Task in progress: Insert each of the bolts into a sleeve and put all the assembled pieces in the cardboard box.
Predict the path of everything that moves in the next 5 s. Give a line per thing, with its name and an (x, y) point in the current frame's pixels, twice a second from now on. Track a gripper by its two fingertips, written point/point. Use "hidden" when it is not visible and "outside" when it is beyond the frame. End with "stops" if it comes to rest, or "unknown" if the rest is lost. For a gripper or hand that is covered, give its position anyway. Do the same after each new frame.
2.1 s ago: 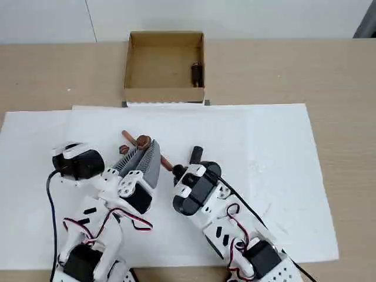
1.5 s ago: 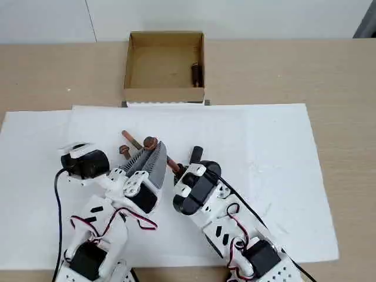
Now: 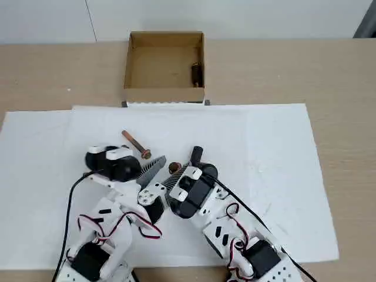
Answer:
copper-colored bolt: (185, 179) (199, 171) (227, 168) (225, 136) (196, 79) hidden hidden hidden hidden (185, 75) (185, 75)
black sleeve: (184, 177) (198, 170) (226, 167) (224, 135) (196, 78) hidden hidden hidden hidden (185, 72) (185, 72)
left gripper: (164, 157)/(189, 164) (123, 137)/(129, 140) (127, 155)/(135, 157) (115, 156)/(123, 157) stops
right gripper: (179, 180)/(189, 172) (192, 173)/(203, 164) (219, 168)/(233, 164) (216, 139)/(231, 134) (190, 82)/(202, 77) (183, 72)/(195, 67) (181, 73)/(193, 68) (179, 74)/(192, 69) (186, 84)/(199, 79) (192, 94)/(207, 89) (200, 141)/(217, 136)

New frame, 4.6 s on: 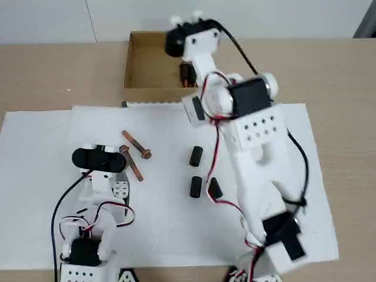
black sleeve: (214, 188) (214, 188) (214, 188) (214, 188) (213, 182) (211, 173) (210, 167) hidden hidden hidden (276, 184)
left gripper: (114, 156)/(122, 156) (114, 156)/(122, 156) (114, 156)/(122, 156) (114, 156)/(122, 156) (114, 156)/(122, 156) (114, 156)/(122, 156) (114, 155)/(121, 156) (109, 151)/(117, 152) (101, 145)/(109, 146) (101, 148)/(110, 145) (110, 156)/(124, 150)
right gripper: (193, 96)/(209, 91) (202, 153)/(219, 147) (204, 177)/(222, 171) (206, 187)/(222, 182) (206, 183)/(220, 178) (205, 175)/(217, 170) (208, 168)/(220, 163) (240, 170)/(253, 168) (273, 177)/(286, 178) (275, 182)/(289, 183) (269, 185)/(283, 186)

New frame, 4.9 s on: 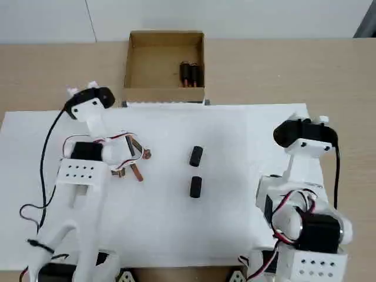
copper-colored bolt: (132, 163) (132, 163) (132, 163) (132, 163) (131, 161) (130, 159) (129, 161) (129, 160) (128, 157) (126, 143) (120, 129)
left gripper: (109, 156)/(122, 151) (114, 155)/(132, 148) (118, 157)/(135, 151) (123, 159)/(135, 155) (124, 157)/(134, 155) (124, 156)/(133, 153) (123, 157)/(132, 155) (122, 155)/(131, 152) (121, 151)/(131, 149) (120, 137)/(130, 135) (112, 122)/(124, 121)

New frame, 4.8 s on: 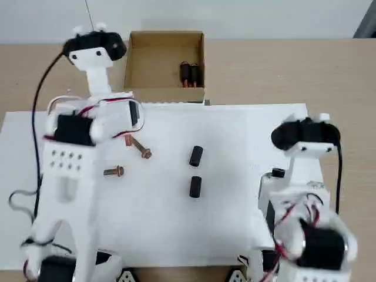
copper-colored bolt: (125, 125) (113, 136) (109, 152) (124, 153) (144, 149) (158, 149) (168, 156) (178, 168) (182, 173) (186, 177) (201, 171)
black sleeve: (278, 179) hidden (250, 172) (228, 171) (201, 169) (184, 171) (182, 173) (185, 174) (186, 176) (187, 177) (202, 171)
left gripper: (118, 120)/(129, 118) (104, 126)/(117, 126) (99, 142)/(113, 141) (112, 143)/(126, 141) (129, 141)/(143, 136) (142, 141)/(155, 136) (152, 147)/(166, 142) (163, 158)/(176, 155) (166, 157)/(183, 158) (169, 156)/(189, 162) (143, 154)/(158, 157)
right gripper: (270, 177)/(285, 179) (264, 184)/(278, 183) (246, 174)/(260, 171) (221, 171)/(235, 166) (194, 171)/(207, 164) (178, 174)/(190, 166) (176, 176)/(187, 168) (179, 177)/(189, 168) (180, 178)/(191, 170) (182, 180)/(192, 172) (195, 173)/(207, 166)

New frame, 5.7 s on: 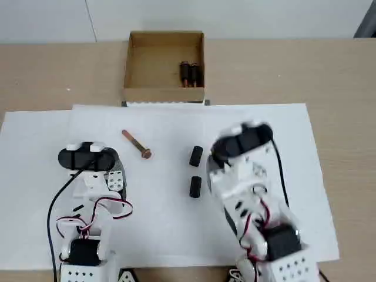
copper-colored bolt: (222, 163) (204, 110) (180, 67) hidden hidden hidden hidden hidden hidden (177, 70) (177, 70)
black sleeve: (222, 163) (204, 110) (180, 68) hidden hidden hidden hidden hidden hidden (177, 71) (177, 71)
right gripper: (214, 164)/(228, 158) (196, 113)/(210, 107) (174, 70)/(186, 65) (173, 72)/(185, 66) (171, 73)/(184, 68) (171, 71)/(186, 65) (175, 69)/(191, 62) (180, 86)/(197, 79) (184, 116)/(201, 111) (189, 146)/(206, 142) (185, 162)/(204, 159)

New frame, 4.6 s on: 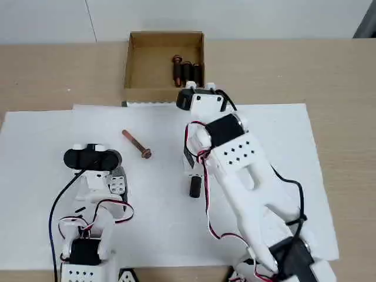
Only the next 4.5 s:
black sleeve: (196, 187) (196, 187) (196, 187) (196, 187) (193, 188) (184, 182) hidden hidden (251, 180) (252, 185)
left gripper: (110, 152)/(117, 153) (110, 152)/(117, 153) (110, 152)/(117, 153) (110, 152)/(117, 153) (110, 152)/(117, 153) (110, 152)/(117, 153) (115, 153)/(122, 153) (116, 153)/(123, 155) (102, 151)/(110, 152) (91, 157)/(98, 162)
right gripper: (190, 152)/(207, 148) (184, 165)/(203, 162) (182, 175)/(201, 172) (181, 183)/(200, 178) (181, 188)/(197, 183) (178, 184)/(189, 177) (178, 158)/(190, 152) (215, 153)/(228, 151) (242, 174)/(257, 176) (244, 185)/(259, 188)

